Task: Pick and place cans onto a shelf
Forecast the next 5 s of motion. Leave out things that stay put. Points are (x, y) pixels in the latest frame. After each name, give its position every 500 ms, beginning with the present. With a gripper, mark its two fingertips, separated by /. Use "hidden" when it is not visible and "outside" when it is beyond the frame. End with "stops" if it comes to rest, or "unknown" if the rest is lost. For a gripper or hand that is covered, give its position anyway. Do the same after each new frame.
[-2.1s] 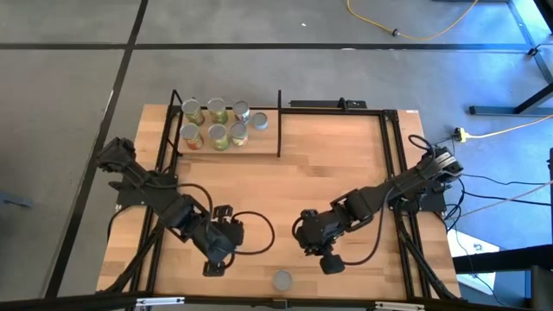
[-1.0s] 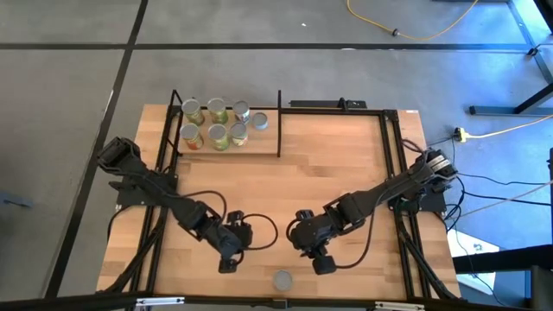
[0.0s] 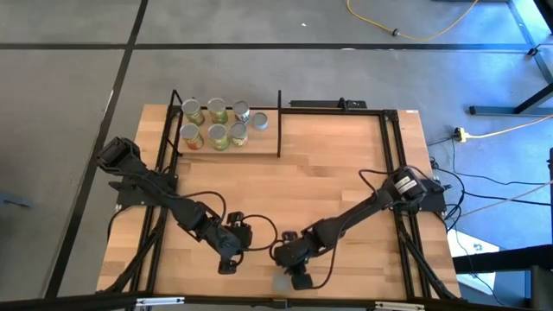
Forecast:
short can with orange label: (282, 281) (280, 284) (279, 284) (279, 279) (278, 275) (271, 246) (261, 201) (258, 178) (258, 175) stops
robot's left gripper: (249, 251)/(249, 251) (250, 252)/(250, 252) (250, 252)/(250, 252) (250, 252)/(250, 252) (250, 252)/(250, 252) (248, 250)/(248, 250) (237, 223)/(237, 223) (236, 205)/(236, 205) (239, 188)/(240, 189) (243, 181)/(243, 183) (243, 183)/(243, 186)
robot's right gripper: (285, 274)/(284, 267) (283, 279)/(281, 273) (283, 282)/(282, 276) (283, 283)/(282, 277) (278, 275)/(278, 274) (274, 246)/(274, 245) (261, 189)/(262, 189) (257, 171)/(257, 171) (259, 168)/(259, 167) stops

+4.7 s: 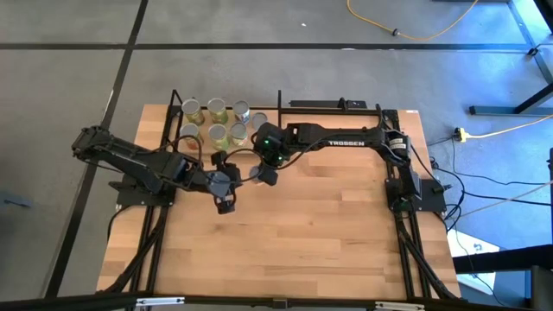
short can with orange label: (257, 175) (257, 170) (257, 146) (259, 140) stops
robot's right gripper: (259, 168)/(259, 167) (259, 162)/(259, 161) (259, 137)/(259, 136) (261, 134)/(261, 133) (262, 130)/(262, 129) stops

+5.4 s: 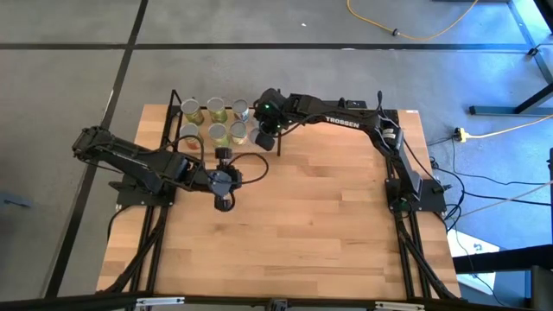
robot's left gripper: (243, 177)/(243, 180) (243, 153)/(242, 156) (245, 139)/(244, 141) (252, 134)/(251, 137) (255, 127)/(254, 130) (254, 126)/(254, 128) (254, 126)/(253, 128) (251, 121)/(251, 123) (237, 118)/(237, 118) (207, 124)/(207, 124) (176, 124)/(176, 124)
robot's right gripper: (259, 131)/(260, 129) (259, 131)/(260, 129) (259, 131)/(260, 129) (258, 132)/(259, 130) (257, 132)/(258, 130) (256, 132)/(258, 129) (256, 131)/(257, 129) (256, 133)/(257, 130) (267, 124)/(267, 123) (301, 114)/(301, 114) (348, 125)/(348, 125)

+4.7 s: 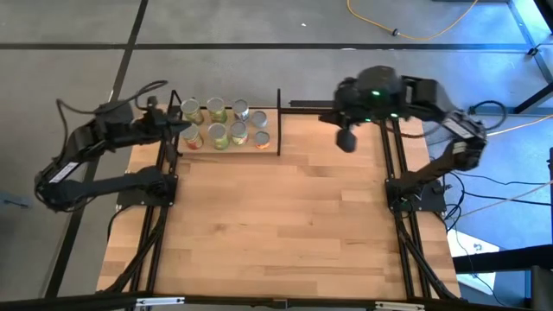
robot's left gripper: (194, 123)/(194, 123) (166, 127)/(166, 127) (141, 134)/(141, 134) (146, 137)/(146, 137) (175, 137)/(175, 137) (196, 138)/(196, 138) (210, 143)/(210, 143) (216, 146)/(216, 146) stops
robot's right gripper: (316, 119)/(317, 119) (364, 127)/(364, 127) (387, 131)/(387, 131) (394, 140)/(394, 140) (393, 150)/(393, 150) (391, 155)/(391, 155) (391, 156)/(391, 156) (391, 155)/(391, 155) (368, 169)/(368, 169) (352, 177)/(352, 177) (348, 180)/(348, 180)

